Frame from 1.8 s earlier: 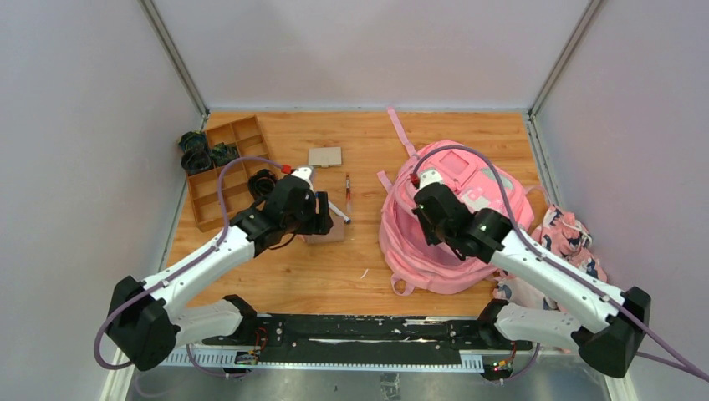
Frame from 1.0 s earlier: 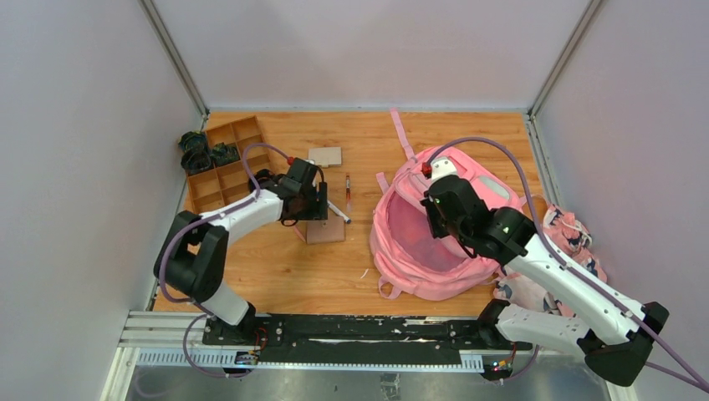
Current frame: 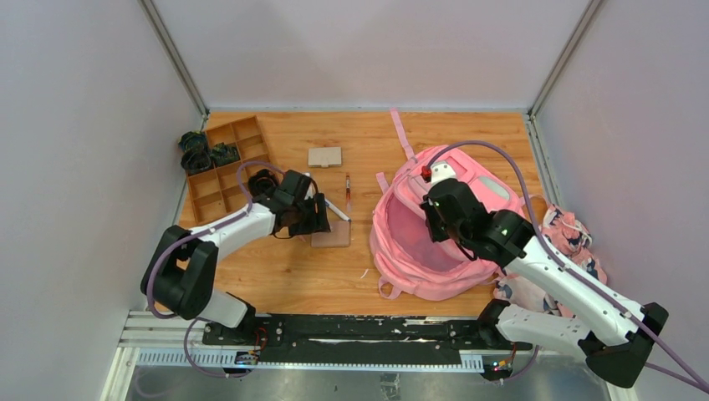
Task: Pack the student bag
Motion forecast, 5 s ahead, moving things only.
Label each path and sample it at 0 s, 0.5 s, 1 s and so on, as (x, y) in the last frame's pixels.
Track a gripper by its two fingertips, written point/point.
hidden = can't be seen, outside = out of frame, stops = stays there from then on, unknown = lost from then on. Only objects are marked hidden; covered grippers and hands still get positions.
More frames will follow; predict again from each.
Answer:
brown leather wallet: (330, 234) (333, 234) (335, 234) (339, 245) (344, 253) (345, 255) (342, 252) (343, 252) (348, 252) (348, 251) (345, 246)
robot's left gripper: (310, 232)/(329, 229) (317, 251)/(335, 249) (315, 203)/(337, 209) (327, 237)/(344, 240) (315, 243)/(332, 240) (319, 248)/(332, 245) (327, 252)/(336, 249) (328, 253)/(337, 250) (326, 257)/(335, 254) (328, 248)/(335, 246) (331, 239)/(336, 238)
robot's right gripper: (429, 221)/(429, 221) (430, 225)/(431, 224) (431, 226)/(432, 226) (423, 231)/(447, 223) (362, 249)/(379, 241) (349, 270)/(365, 270) (338, 260)/(352, 264) (341, 253)/(352, 256) (345, 250)/(357, 254) (349, 250)/(362, 257) (348, 252)/(351, 254)

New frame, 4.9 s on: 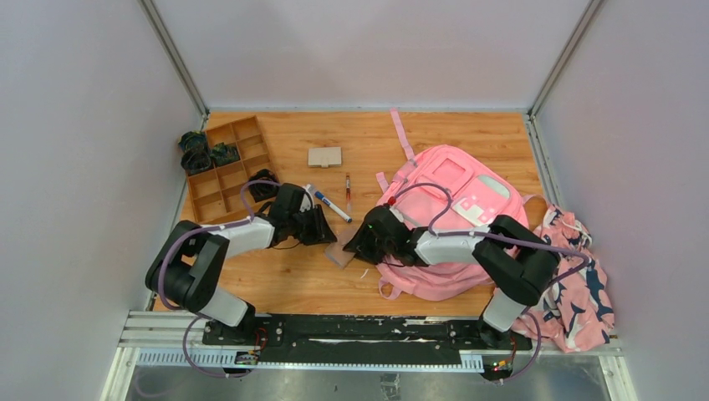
brown leather wallet: (345, 247) (347, 244) (352, 214) (346, 206) (339, 207) (333, 206) (332, 218) (335, 223) (340, 225) (378, 226) (405, 225)
robot's left gripper: (331, 242)/(337, 240) (324, 243)/(332, 241) (297, 221)/(321, 217) (320, 232)/(333, 220) (327, 222)/(331, 217) (325, 214)/(327, 213) (322, 227)/(325, 226) (324, 229)/(327, 228) (329, 231)/(331, 229) (364, 238)/(366, 237) (421, 223)/(433, 213)
robot's right gripper: (345, 249)/(354, 255) (353, 250)/(353, 250) (359, 221)/(359, 221) (353, 214)/(353, 214) (344, 217)/(344, 217) (355, 217)/(371, 217) (403, 239)/(416, 232) (399, 251)/(408, 244) (410, 231)/(410, 231) (413, 206)/(413, 206) (417, 204)/(417, 204)

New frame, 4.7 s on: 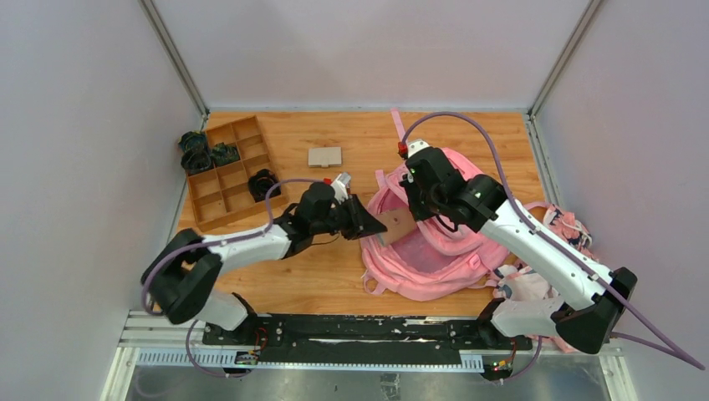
brown leather wallet: (395, 226) (411, 225) (410, 232) (408, 234) (407, 234) (407, 235) hidden hidden hidden hidden hidden
small beige notebook: (325, 156) (325, 156) (325, 156) (325, 156) (325, 156) (325, 156) (325, 155) (328, 154) (332, 155) (331, 202) (340, 228)
robot's left gripper: (384, 230)/(386, 229) (417, 224)/(431, 215) (382, 231)/(402, 229) (367, 216)/(369, 216) (314, 178)/(334, 168) (318, 173)/(334, 157) (323, 169)/(331, 153) (325, 161)/(325, 161) (326, 159)/(326, 159) (322, 211)/(322, 211) (323, 231)/(323, 231)
robot's right gripper: (412, 206)/(412, 206) (422, 204)/(422, 204) (424, 204)/(424, 204) (425, 206)/(425, 206) (423, 209)/(423, 209) (407, 249)/(425, 241) (404, 239)/(423, 231) (404, 238)/(423, 230) (404, 231)/(426, 221) (400, 244)/(419, 233) (413, 240)/(413, 240)

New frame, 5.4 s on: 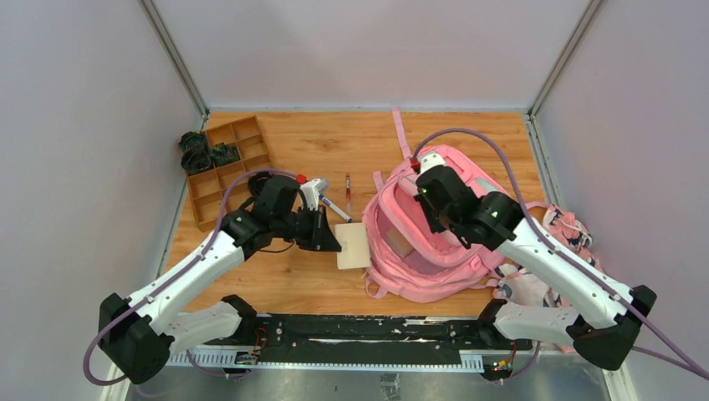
robot's left gripper: (340, 248)/(340, 248) (370, 247)/(370, 247) (420, 238)/(420, 238) (431, 229)/(448, 228) (427, 237)/(427, 237) (429, 239)/(429, 239) (414, 248)/(418, 248) (408, 246)/(414, 246) (382, 228)/(387, 227) (347, 217)/(353, 216) (344, 227)/(350, 225)
robot's right gripper: (432, 214)/(432, 214) (438, 211)/(438, 211) (439, 208)/(439, 208) (445, 210)/(445, 210) (442, 213)/(442, 213) (442, 214)/(442, 214) (443, 216)/(443, 216) (417, 222)/(434, 215) (400, 236)/(414, 228) (393, 249)/(405, 240) (405, 238)/(405, 238)

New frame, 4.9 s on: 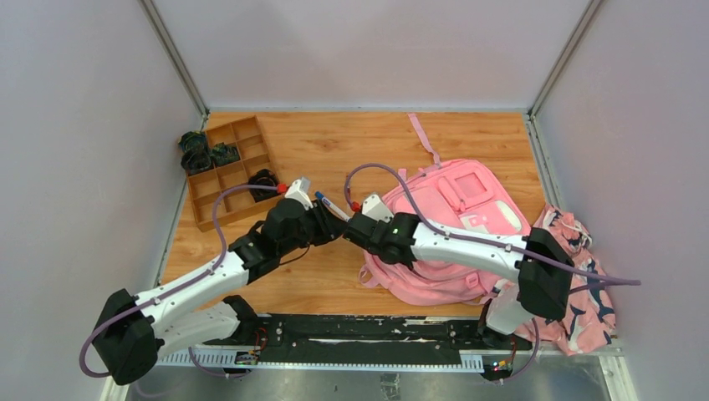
robot's left gripper: (343, 226)/(349, 224) (393, 236)/(399, 235) (432, 232)/(437, 231) (437, 233)/(442, 232) (440, 244)/(447, 244) (415, 247)/(424, 248) (368, 210)/(385, 209) (379, 205)/(396, 205) (378, 188)/(396, 188) (382, 203)/(396, 203) (379, 246)/(394, 247)
robot's right gripper: (404, 242)/(404, 242) (437, 210)/(437, 210) (440, 209)/(440, 209) (441, 209)/(441, 209) (440, 211)/(440, 211) (434, 214)/(434, 214) (408, 233)/(431, 226) (430, 223)/(452, 220) (443, 227)/(465, 224) (469, 241)/(490, 247) (449, 224)/(466, 227)

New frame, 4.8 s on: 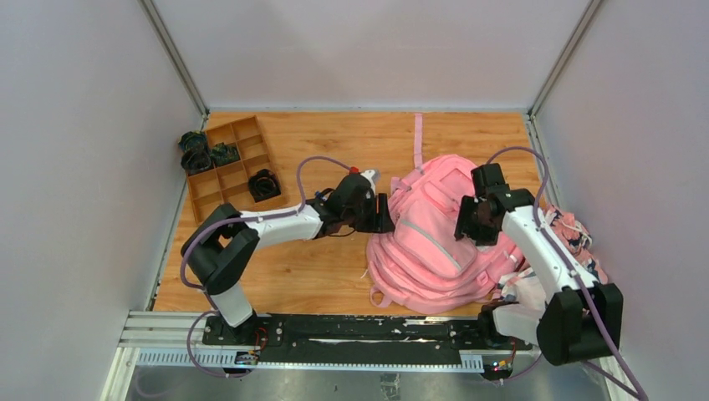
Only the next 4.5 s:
pink backpack: (444, 235) (438, 233) (432, 230) (426, 228) stops
robot's left gripper: (381, 229)/(396, 230) (366, 238)/(385, 245) (349, 192)/(365, 193) (363, 202)/(374, 198) (366, 204)/(369, 202) (362, 207)/(367, 206) (347, 207)/(354, 207) (340, 210)/(352, 209) stops
robot's right gripper: (456, 238)/(474, 243) (436, 201)/(454, 205) (438, 195)/(457, 198) (438, 203)/(457, 206) (436, 208)/(455, 211) (386, 229)/(404, 223) (372, 235)/(373, 235) (376, 227)/(378, 227) (372, 233)/(381, 230) (361, 248)/(374, 244)

